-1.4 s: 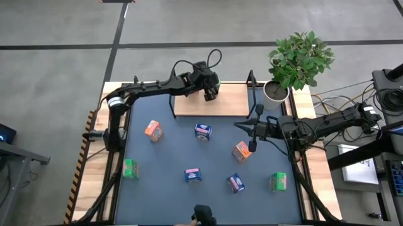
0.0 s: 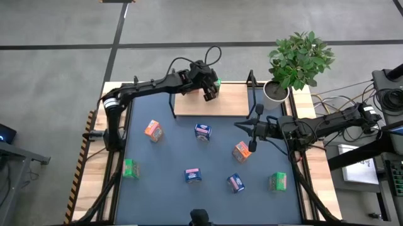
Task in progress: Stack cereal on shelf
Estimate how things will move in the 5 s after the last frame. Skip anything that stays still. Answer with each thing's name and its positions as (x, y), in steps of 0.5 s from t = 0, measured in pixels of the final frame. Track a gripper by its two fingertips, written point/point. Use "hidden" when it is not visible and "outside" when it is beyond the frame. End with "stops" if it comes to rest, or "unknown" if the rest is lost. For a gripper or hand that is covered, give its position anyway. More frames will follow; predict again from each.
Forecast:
robot's left gripper: (213, 79)/(213, 79) (209, 102)/(209, 102) (185, 120)/(185, 120) (174, 121)/(174, 121) stops
robot's right gripper: (234, 124)/(234, 124) (232, 119)/(232, 118) (214, 111)/(214, 111) (213, 93)/(213, 93) (214, 89)/(214, 89) (215, 85)/(215, 85) (217, 87)/(217, 87) (209, 91)/(209, 91) (211, 90)/(211, 90) (213, 89)/(213, 89) (214, 88)/(214, 88)

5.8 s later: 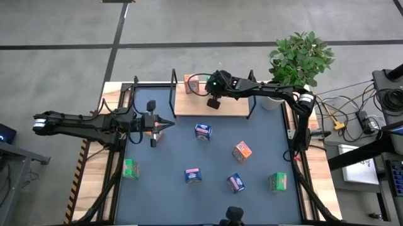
blue cereal box: (203, 132) (203, 132) (203, 132) (203, 132) (203, 132) (203, 132) (203, 132) (205, 129) (214, 115) (224, 102) (228, 95)
robot's right gripper: (211, 89)/(211, 89) (210, 88)/(210, 88) (210, 87)/(210, 87) (210, 94)/(210, 94) (201, 124)/(201, 124) (205, 132)/(207, 124) (203, 136)/(207, 123) (204, 132)/(206, 126) (210, 122)/(212, 117) (228, 98)/(231, 94) (228, 98)/(232, 92)

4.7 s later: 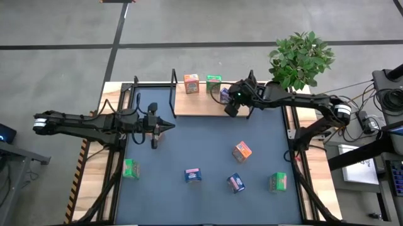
blue cereal box: (228, 96) (229, 95) (229, 94) (228, 94) (230, 90) (231, 89) (232, 87) (234, 87) (235, 84) stops
robot's right gripper: (228, 98)/(232, 93) (227, 95)/(232, 89) (230, 93)/(230, 92) (230, 92)/(230, 92) (233, 86)/(233, 86) (227, 95)/(227, 95) (231, 92)/(231, 92) (230, 93)/(230, 93) (232, 90)/(232, 90) stops

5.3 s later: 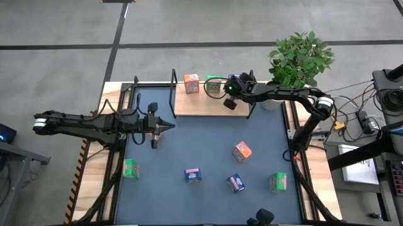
orange cereal box: (154, 131) (154, 131) (154, 131) (154, 131) (154, 131) (154, 131) (154, 131) (154, 132) (158, 130) (175, 121) (187, 105)
robot's left gripper: (175, 126)/(175, 126) (175, 126)/(175, 126) (175, 126)/(175, 126) (175, 126)/(175, 126) (166, 123)/(166, 124) (148, 122)/(153, 131) (150, 122)/(156, 131) (149, 126)/(155, 134) (152, 128)/(155, 132) (173, 116)/(173, 121) (191, 103)/(190, 108)
robot's right gripper: (232, 88)/(232, 88) (222, 92)/(222, 92) (214, 82)/(214, 82) (213, 84)/(213, 84) (216, 98)/(216, 98) (212, 112)/(212, 112) (212, 112)/(212, 112) (212, 112)/(212, 112) (213, 112)/(213, 112) (222, 113)/(222, 113) (224, 116)/(224, 116)

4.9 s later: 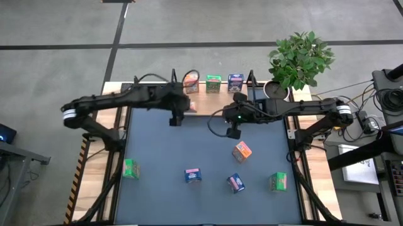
orange cereal box: (187, 106) (188, 102) (190, 98) stops
blue cereal box: (193, 175) (193, 175) (193, 175) (193, 175) (193, 175) (193, 175) (193, 175) (193, 175) (196, 163) (205, 135) (219, 110)
robot's left gripper: (188, 104)/(188, 109) (192, 95)/(192, 99) (192, 92)/(191, 98) (193, 88)/(193, 97) (193, 91)/(192, 100) (188, 127)/(185, 137) (182, 139)/(180, 150) stops
robot's right gripper: (224, 116)/(224, 116) (224, 117)/(224, 117) (224, 117)/(224, 117) (224, 117)/(224, 117) (222, 124)/(222, 124) (210, 151)/(210, 151) (198, 172)/(197, 163) (196, 180)/(194, 166) (196, 175)/(195, 169) (201, 158)/(200, 152) (225, 109)/(226, 103)

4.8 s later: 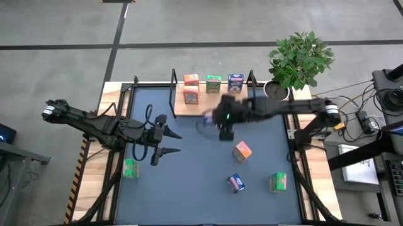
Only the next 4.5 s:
blue cereal box: (211, 118) (231, 97) (231, 97) (230, 94) (229, 98) (229, 98) (229, 98) (229, 97) (234, 96) (235, 97)
robot's right gripper: (215, 123)/(215, 116) (232, 99)/(234, 94) (232, 99)/(234, 94) (230, 95)/(233, 89) (230, 99)/(233, 93) (230, 99)/(233, 93) (227, 97)/(231, 88) (228, 94)/(228, 94) (235, 93)/(235, 93) (238, 102)/(238, 102)

